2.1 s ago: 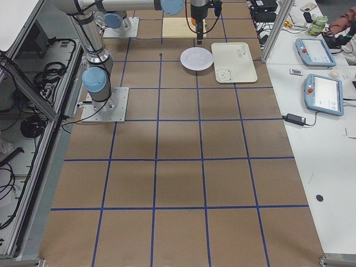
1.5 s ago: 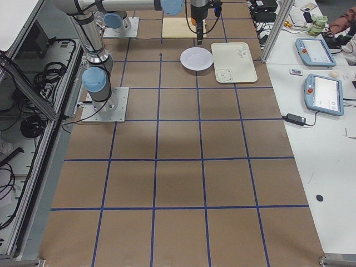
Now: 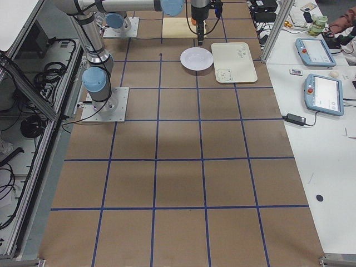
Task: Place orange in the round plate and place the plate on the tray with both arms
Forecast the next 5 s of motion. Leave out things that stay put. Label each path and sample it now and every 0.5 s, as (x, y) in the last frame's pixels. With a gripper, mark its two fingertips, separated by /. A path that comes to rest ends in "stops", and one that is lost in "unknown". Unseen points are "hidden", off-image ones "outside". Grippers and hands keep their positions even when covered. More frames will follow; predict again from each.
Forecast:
orange: (195, 21) (195, 21) (195, 21) (195, 21) (195, 21) (200, 20) (204, 23) (203, 33) (199, 43) (196, 54) (194, 58)
left gripper: (194, 11)/(204, 11) (193, 15)/(203, 15) (193, 18)/(201, 18) (192, 21)/(200, 21) (192, 21)/(200, 21) (196, 20)/(205, 20) (199, 23)/(209, 24) (198, 31)/(208, 33) (195, 40)/(204, 42) (192, 48)/(201, 51) (194, 36)/(204, 38)

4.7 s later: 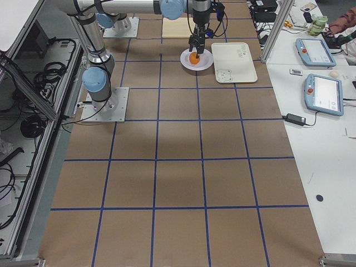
orange: (194, 58) (194, 58) (194, 58) hidden hidden (195, 57) (195, 57) (195, 57) (195, 56) (202, 52) (209, 48)
round white plate: (197, 58) (197, 58) (197, 58) (197, 58) (197, 58) (197, 58) (197, 58) (197, 58) (197, 58) (204, 54) (212, 51)
left gripper: (190, 51)/(199, 55) (196, 26)/(207, 28) outside outside outside outside outside outside outside outside outside
right gripper: (201, 47)/(201, 43) (203, 52)/(203, 47) (202, 65)/(202, 60) (199, 73)/(199, 68) (197, 74)/(197, 68) (195, 73)/(195, 67) (195, 72)/(195, 67) (195, 71)/(195, 67) (195, 70)/(195, 67) (201, 66)/(201, 64) (207, 62)/(207, 60)

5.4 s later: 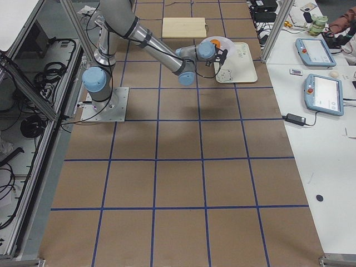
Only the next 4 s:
orange: (215, 45) (221, 48) (227, 51) (233, 54) (233, 58) (233, 63) stops
round white plate: (217, 48) (223, 51) (229, 54) (235, 58) (236, 60) stops
right gripper: (212, 60)/(212, 57) (219, 63)/(219, 61) (227, 66)/(227, 64) (234, 69)/(234, 67) (234, 75)/(234, 71) (234, 80)/(234, 74) (224, 68)/(224, 62) (213, 56)/(213, 51) (206, 47)/(206, 42)

